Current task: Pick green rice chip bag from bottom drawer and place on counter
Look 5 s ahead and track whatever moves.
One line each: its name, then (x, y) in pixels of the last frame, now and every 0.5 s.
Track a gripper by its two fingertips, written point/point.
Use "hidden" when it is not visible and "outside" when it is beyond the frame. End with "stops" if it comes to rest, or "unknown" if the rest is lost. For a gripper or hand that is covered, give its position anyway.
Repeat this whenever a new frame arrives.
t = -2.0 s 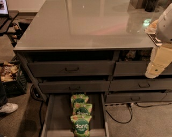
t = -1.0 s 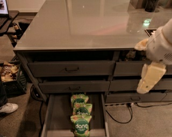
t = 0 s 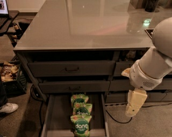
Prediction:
robot gripper: (129, 115)/(122, 74) (121, 122)/(114, 80) (109, 125)/(105, 86) (102, 126)/(100, 92) (99, 129)/(97, 95) (93, 130)/(92, 98) (88, 131)/(87, 101) (88, 130)/(88, 102) (87, 128)/(88, 102) (87, 127)/(88, 102) (87, 127)/(88, 104)

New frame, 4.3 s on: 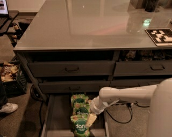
robot gripper: (87, 127)/(88, 102) (87, 127)/(88, 103) (86, 128)/(88, 105) (85, 129)/(87, 106) (84, 128)/(86, 107) (83, 127)/(85, 108) (83, 127)/(85, 109) (83, 125)/(85, 113) (83, 125)/(85, 115) (83, 125)/(85, 116) (83, 126)/(85, 117)

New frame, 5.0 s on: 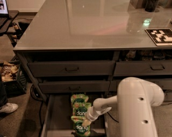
green rice chip bag: (81, 126) (82, 125) (82, 124) (83, 123) (83, 120) (84, 117) (85, 112) (85, 110) (85, 106) (85, 102) (85, 97)
robot gripper: (83, 126)/(85, 117) (84, 125)/(85, 116) (84, 124)/(86, 116) (84, 123)/(86, 115) (84, 120)/(87, 112) (85, 117)/(87, 109) (85, 113)/(89, 105) (86, 111)/(89, 103) (86, 107)/(89, 99) (85, 102)/(88, 95) (85, 98)/(88, 90)

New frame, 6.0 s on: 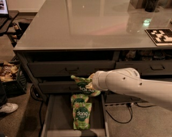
green rice chip bag: (86, 86) (87, 78) (89, 68) (88, 63) (88, 58) (91, 49) (91, 41) (89, 29) (87, 23) (85, 22) (82, 24)
robot gripper: (86, 87)/(88, 79) (87, 79)/(89, 72) (89, 68)/(91, 60) (88, 64)/(89, 55) (87, 58)/(89, 49) (90, 49)/(91, 39) (90, 38)/(90, 28) (89, 24)/(89, 16) (88, 16)/(87, 9) (85, 13)/(85, 7) (82, 14)/(82, 8)

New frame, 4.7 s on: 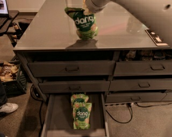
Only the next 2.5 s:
robot gripper: (84, 13)/(84, 7) (82, 14)/(81, 8) (82, 14)/(81, 8) (81, 14)/(81, 8) (82, 16)/(80, 5) (83, 19)/(80, 3)

